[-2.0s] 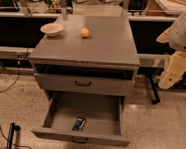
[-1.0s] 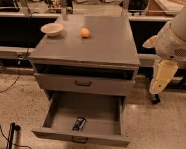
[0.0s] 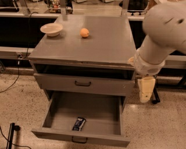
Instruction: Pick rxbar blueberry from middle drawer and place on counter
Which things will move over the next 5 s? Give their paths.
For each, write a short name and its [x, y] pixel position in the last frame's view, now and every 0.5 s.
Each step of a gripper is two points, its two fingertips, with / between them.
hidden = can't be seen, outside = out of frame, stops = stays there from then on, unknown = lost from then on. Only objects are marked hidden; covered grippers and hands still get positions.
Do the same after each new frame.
robot gripper: [128, 61]/[143, 102] [122, 67]/[141, 104] [112, 77]/[136, 108] [99, 90]/[127, 115] [87, 103]/[117, 120] [78, 111]/[109, 124] [76, 110]/[108, 122] [71, 109]/[101, 117] [68, 109]/[97, 116] [67, 110]/[94, 116] [67, 112]/[94, 118]

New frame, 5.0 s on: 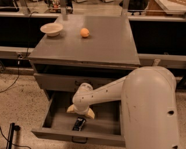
dark blue rxbar blueberry: [79, 124] [79, 124] [79, 124] [79, 124] [79, 124] [79, 124] [78, 125] [79, 125] [80, 125] [81, 125] [84, 126]
robot gripper: [67, 112]/[94, 118] [67, 113]/[92, 120] [67, 116]/[91, 122] [67, 116]/[91, 124] [66, 119]/[90, 127] [69, 123]/[89, 128] [71, 124]/[85, 127] [74, 123]/[84, 126] [74, 123]/[85, 126] [76, 122]/[86, 126] [80, 123]/[85, 125]

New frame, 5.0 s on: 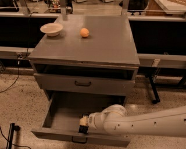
dark blue rxbar blueberry: [84, 126] [81, 120] [88, 104] [95, 98] [99, 94] [99, 91] [103, 80] [107, 67] [109, 54] [111, 41] [111, 36]
robot gripper: [80, 123]/[85, 125] [78, 115]/[83, 119] [84, 99]/[90, 104] [91, 93]/[99, 98] [94, 89]/[102, 94] [95, 85]/[104, 91] [99, 73]/[108, 80] [102, 61]/[112, 68] [105, 48]/[114, 56] [106, 35]/[115, 45] [106, 29]/[115, 40]

